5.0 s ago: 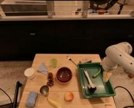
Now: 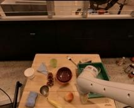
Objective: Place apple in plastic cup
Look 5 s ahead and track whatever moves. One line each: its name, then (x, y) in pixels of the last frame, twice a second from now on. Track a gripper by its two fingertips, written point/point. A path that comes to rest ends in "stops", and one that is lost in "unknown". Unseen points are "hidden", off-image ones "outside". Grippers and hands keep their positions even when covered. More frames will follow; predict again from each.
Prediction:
robot gripper: (83, 103)/(79, 90) (82, 104)/(78, 90) (80, 104)/(77, 90) (79, 104)/(76, 90) (77, 105)/(75, 91) (76, 105)/(74, 91) (75, 105)/(73, 91) (73, 105)/(71, 91) (72, 105)/(69, 91) (71, 105)/(68, 92) (71, 105)/(67, 93)

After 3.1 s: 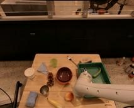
red and yellow apple: (69, 96) (69, 96) (69, 97) (69, 97) (69, 97) (69, 97) (70, 96) (70, 95) (70, 95) (71, 94) (71, 93)
robot gripper: (74, 105)/(73, 91) (72, 105)/(71, 91) (71, 105)/(68, 91) (71, 105)/(68, 92) (71, 105)/(67, 93) (71, 104)/(67, 92) (72, 103)/(68, 92) (72, 102)/(68, 91) (72, 101)/(68, 90) (73, 100)/(69, 90) (73, 99)/(69, 89)

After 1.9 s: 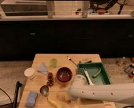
red and yellow apple: (69, 97) (69, 97) (70, 96) (70, 95) (70, 95) (71, 94) (71, 93) (71, 93) (72, 92) (72, 91) (72, 91)
robot gripper: (71, 105)/(67, 93) (71, 104)/(67, 92) (72, 103)/(68, 92) (72, 102)/(68, 91) (72, 101)/(68, 91) (73, 100)/(69, 90) (73, 99)/(69, 89) (73, 98)/(69, 89) (74, 97)/(70, 88) (74, 96)/(70, 88) (74, 95)/(71, 87)

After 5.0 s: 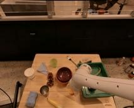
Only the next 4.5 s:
red and yellow apple: (72, 91) (72, 90) (72, 89) (72, 89) (72, 88) (72, 87) (71, 86) (71, 86) (71, 85) (71, 84)
robot gripper: (74, 95)/(71, 87) (74, 94)/(70, 87) (74, 93)/(70, 86) (74, 92)/(70, 85) (74, 92)/(70, 84) (74, 91)/(70, 84) (74, 90)/(69, 83) (74, 90)/(69, 82) (74, 89)/(69, 82) (73, 88)/(69, 81)

